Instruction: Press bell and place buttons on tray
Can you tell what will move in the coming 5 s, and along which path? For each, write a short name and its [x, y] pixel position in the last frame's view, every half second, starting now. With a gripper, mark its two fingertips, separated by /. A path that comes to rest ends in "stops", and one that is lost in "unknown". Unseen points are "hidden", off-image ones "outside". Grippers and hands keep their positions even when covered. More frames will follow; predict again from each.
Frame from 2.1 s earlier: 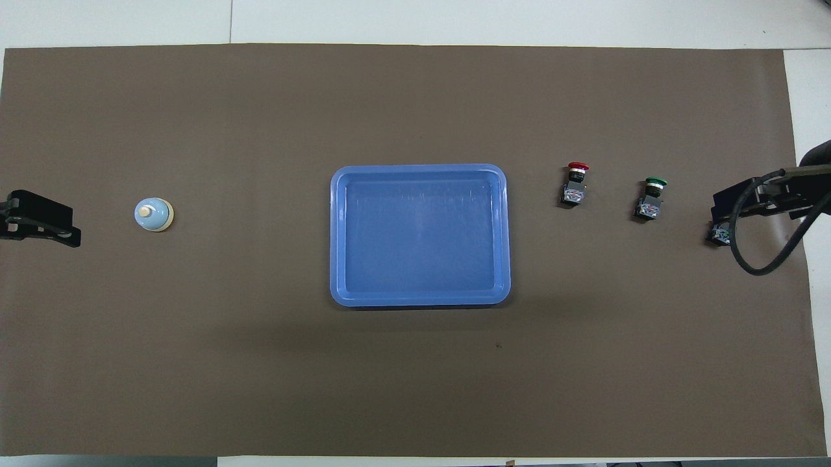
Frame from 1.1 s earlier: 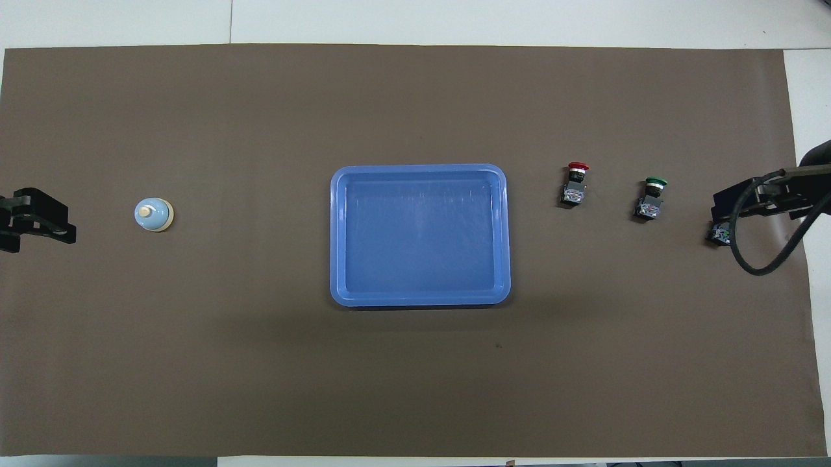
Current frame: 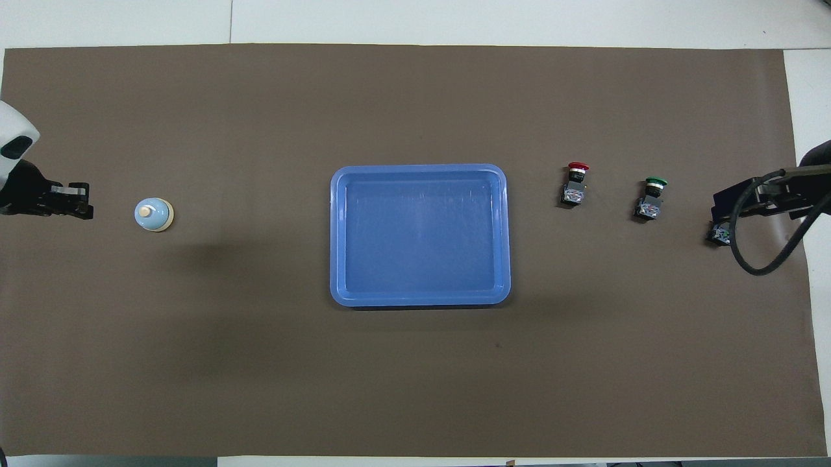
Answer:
red push button: [574, 184] [574, 184] [574, 184] [574, 184] [574, 184] [574, 184] [574, 184] [574, 184] [574, 184] [526, 182] hidden
robot's left gripper: [82, 211]/[82, 211] [120, 212]/[120, 212] [143, 214]/[143, 214] [121, 210]/[120, 210] [64, 232]/[21, 235] [70, 247]/[0, 252] [88, 246]/[18, 249] [92, 244]/[22, 247] [94, 244]/[24, 247] [91, 243]/[20, 246] [89, 242]/[17, 245]
robot's right gripper: [791, 210]/[718, 215] [791, 210]/[718, 215] [790, 210]/[718, 215] [790, 210]/[717, 215] [737, 200]/[670, 202] [619, 197]/[568, 191] [599, 203]/[555, 195] [595, 201]/[554, 192] [579, 197]/[561, 192] [552, 194]/[531, 189] [480, 228]/[460, 225]

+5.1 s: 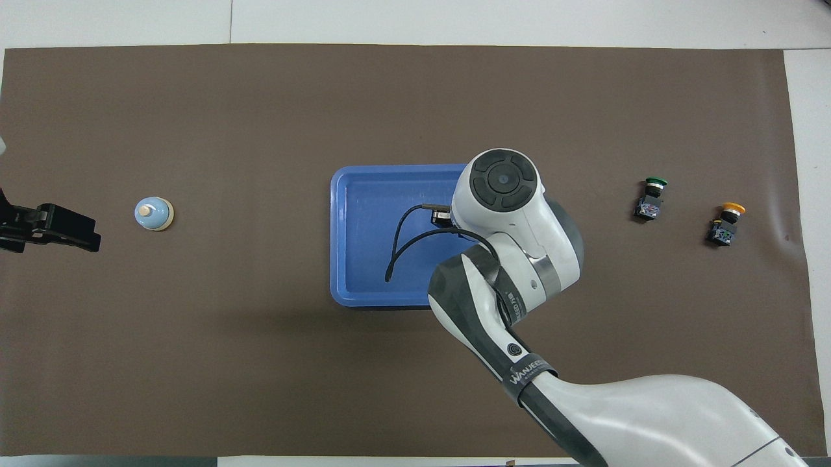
green push button: [651, 198] [651, 198] hidden [651, 198] [651, 198] [648, 197] [632, 189] [557, 179] hidden hidden [422, 248]
robot's right gripper: [476, 235]/[456, 232] [481, 247]/[454, 241] [596, 206]/[545, 190] [691, 206]/[642, 192] [674, 222]/[631, 210] [656, 209]/[636, 203] [641, 202]/[620, 197] [507, 220]/[485, 214] [435, 248]/[415, 243] [431, 258]/[411, 254] [498, 235]/[450, 218]

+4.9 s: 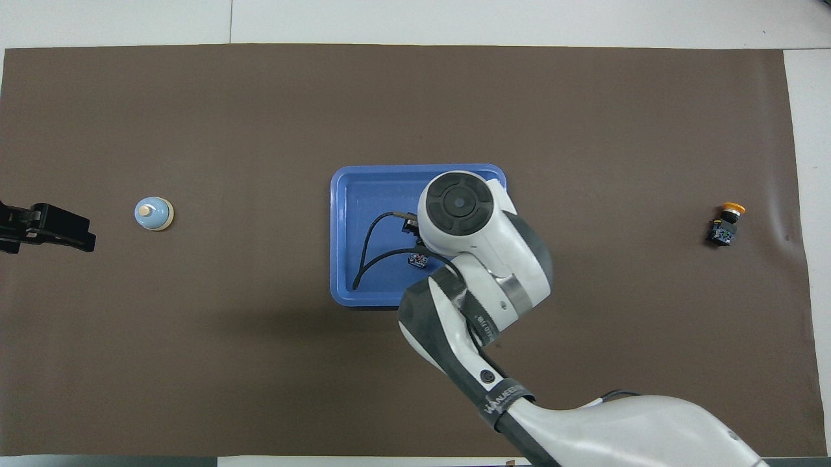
robot's right gripper: [468, 248]/[424, 234] [648, 205]/[592, 189] [773, 223]/[718, 213] [774, 244]/[724, 233] [748, 238]/[703, 225] [733, 228]/[706, 221] [731, 219]/[709, 214] [632, 183]/[607, 178] [475, 225]/[451, 221] [391, 255]/[369, 253] [390, 245]/[369, 245]

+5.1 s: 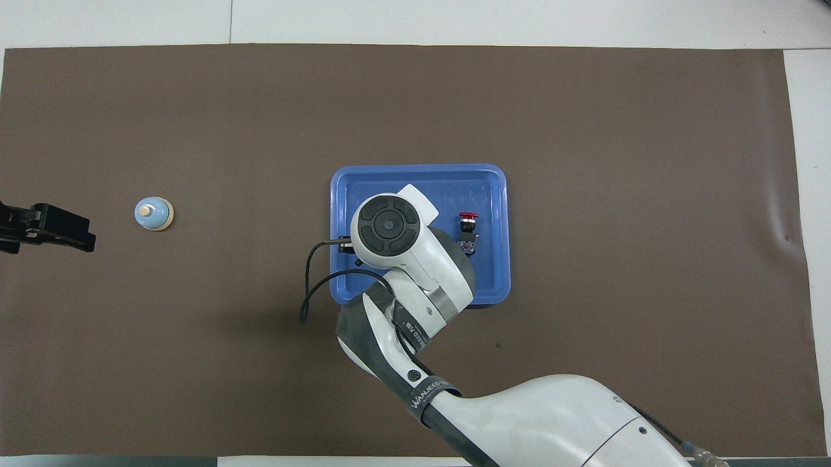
robot's left gripper: [84, 242]/[12, 246] [84, 242]/[12, 246] [84, 242]/[12, 246] [84, 242]/[12, 246] [84, 242]/[12, 246] [84, 242]/[12, 246] [84, 242]/[12, 246] [84, 242]/[12, 246] [84, 243]/[13, 246] [79, 236]/[36, 240] [95, 214]/[95, 214]
robot's right gripper: [390, 248]/[370, 248] [393, 251]/[363, 250] [445, 231]/[394, 221] [553, 204]/[496, 196] [688, 194]/[626, 194] [787, 233]/[715, 235] [796, 227]/[721, 231] stops

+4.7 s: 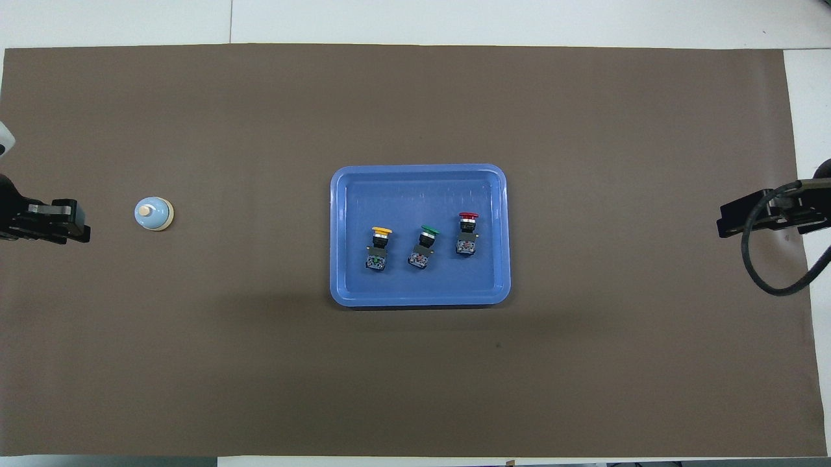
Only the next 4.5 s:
robot's left gripper: [84, 229]/[71, 230] [123, 199]/[123, 199] [134, 198]/[133, 198] [146, 206]/[146, 206] [139, 202]/[139, 202] [120, 209]/[88, 213] [110, 227]/[45, 234] [121, 234]/[55, 240] [121, 231]/[55, 236] [119, 228]/[52, 233]

